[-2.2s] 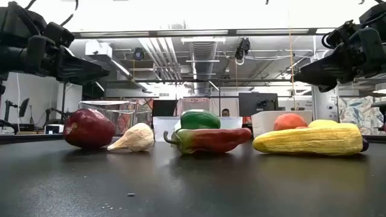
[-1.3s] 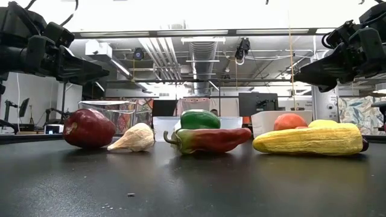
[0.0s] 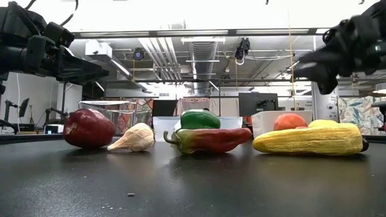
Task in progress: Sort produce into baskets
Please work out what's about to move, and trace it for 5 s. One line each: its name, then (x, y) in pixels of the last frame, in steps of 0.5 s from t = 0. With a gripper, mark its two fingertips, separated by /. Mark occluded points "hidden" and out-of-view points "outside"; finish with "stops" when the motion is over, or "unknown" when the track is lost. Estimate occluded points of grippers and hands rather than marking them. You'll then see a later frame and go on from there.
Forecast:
left gripper: (109, 72)/(108, 74) (110, 67)/(109, 71) (101, 39)/(108, 54) (86, 9)/(103, 32) (83, 5)/(99, 31) (80, 1)/(95, 30) (97, 3)/(102, 27) (110, 16)/(107, 34) (120, 14)/(118, 34) (126, 9)/(126, 29) (126, 10)/(125, 30)
right gripper: (298, 60)/(292, 74) (290, 27)/(287, 47) (269, 19)/(270, 36) (247, 19)/(250, 34) (241, 24)/(245, 36) (235, 29)/(239, 39) (230, 33)/(235, 42) (227, 43)/(231, 53) (221, 71)/(226, 79) (212, 98)/(219, 103) (203, 118)/(212, 119)

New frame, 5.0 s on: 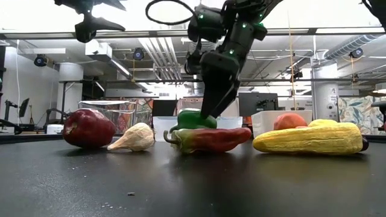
green bell pepper: (197, 124) (190, 124) (190, 120) (188, 89) (188, 68) (192, 88) (203, 107) (216, 113) hidden hidden hidden
left gripper: (126, 10)/(125, 30) (129, 14)/(127, 32) (132, 18)/(128, 34) (135, 14)/(131, 31) (138, 7)/(133, 25) (138, 6)/(134, 24) (139, 11)/(134, 29) (138, 17)/(132, 34) (133, 24)/(128, 41) (113, 52)/(104, 66) (90, 85)/(75, 95)
right gripper: (203, 118)/(212, 119) (196, 123)/(207, 123) (196, 120)/(207, 119) (191, 84)/(204, 90) (187, 61)/(200, 72) (189, 84)/(203, 91) (201, 104)/(214, 107) (216, 112)/(228, 112) (217, 118)/(231, 118) (216, 112)/(230, 113) (213, 103)/(227, 107)

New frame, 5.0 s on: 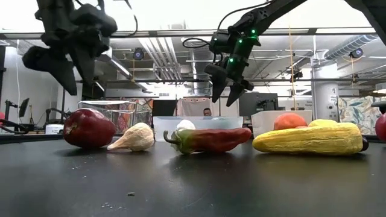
dark red apple: (89, 128) (89, 128) (92, 128) (131, 45) hidden hidden hidden hidden (186, 9) (221, 54) (245, 81)
left gripper: (90, 85)/(75, 95) (99, 115)/(77, 119) (101, 119)/(83, 119) (128, 29)/(118, 43) outside outside outside outside outside (160, 0)/(159, 14) (158, 0)/(157, 13)
right gripper: (213, 103)/(227, 107) (213, 102)/(227, 107) (213, 98)/(226, 103) (213, 65)/(223, 77) outside outside outside outside (181, 8)/(189, 9) (212, 46)/(229, 51) (233, 76)/(251, 79)

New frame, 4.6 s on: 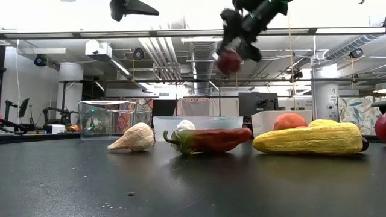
dark red apple: (229, 63) (249, 86) (269, 108) (267, 112) hidden hidden hidden hidden hidden hidden hidden
left gripper: (160, 0)/(159, 14) (158, 0)/(157, 13) (156, 0)/(154, 12) (156, 0)/(154, 12) (156, 0)/(154, 12) (154, 0)/(154, 14) (149, 14)/(149, 27) (129, 82)/(130, 80) (131, 113)/(132, 108) (123, 136)/(126, 130) (128, 142)/(132, 136)
right gripper: (218, 54)/(236, 60) (237, 82)/(255, 84) (256, 110)/(273, 108) (253, 113)/(271, 113) (253, 114)/(272, 115) (253, 96)/(270, 99) (253, 79)/(267, 84) (250, 64)/(264, 72) (249, 67)/(262, 75) stops

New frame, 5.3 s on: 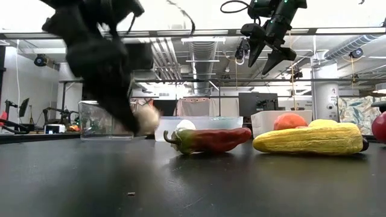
beige garlic bulb: (143, 121) (170, 67) (183, 76) (178, 104) hidden hidden hidden hidden hidden hidden hidden
left gripper: (136, 133)/(139, 125) (165, 76)/(167, 72) (180, 81)/(179, 79) (174, 108)/(175, 106) (175, 114)/(172, 112) (173, 89)/(169, 91) (170, 58)/(166, 64) (168, 28)/(163, 37) (156, 15)/(153, 26) (152, 10)/(149, 23) (152, 11)/(149, 23)
right gripper: (249, 67)/(262, 75) (247, 66)/(260, 74) (252, 59)/(265, 68) (253, 58)/(266, 67) (253, 58)/(266, 67) (263, 55)/(280, 65) (277, 52)/(299, 64) (290, 49)/(317, 62) (309, 75)/(340, 84) (312, 109)/(346, 116) (309, 123)/(341, 128)

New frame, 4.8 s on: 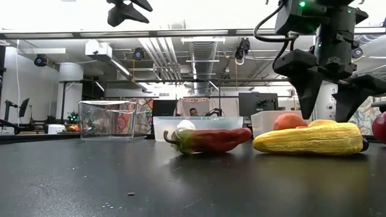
yellow lemon: (324, 130) (328, 130) (329, 124) (303, 108) (258, 87) (225, 72) (243, 85) (258, 97) (263, 102) (261, 102) (262, 105)
left gripper: (152, 11)/(149, 23) (153, 11)/(150, 22) (152, 11)/(149, 23) (152, 13)/(149, 26) (152, 17)/(148, 31) (152, 18)/(148, 31) (149, 7)/(147, 12) (147, 0)/(146, 4) (147, 0)/(145, 9) stops
right gripper: (306, 119)/(340, 125) (314, 129)/(344, 131) (315, 126)/(343, 125) (290, 110)/(314, 110) (248, 86)/(267, 89) (218, 69)/(232, 74) (237, 85)/(249, 84) (254, 99)/(263, 94) (258, 104)/(269, 100) (254, 102)/(267, 101) (255, 104)/(270, 104)

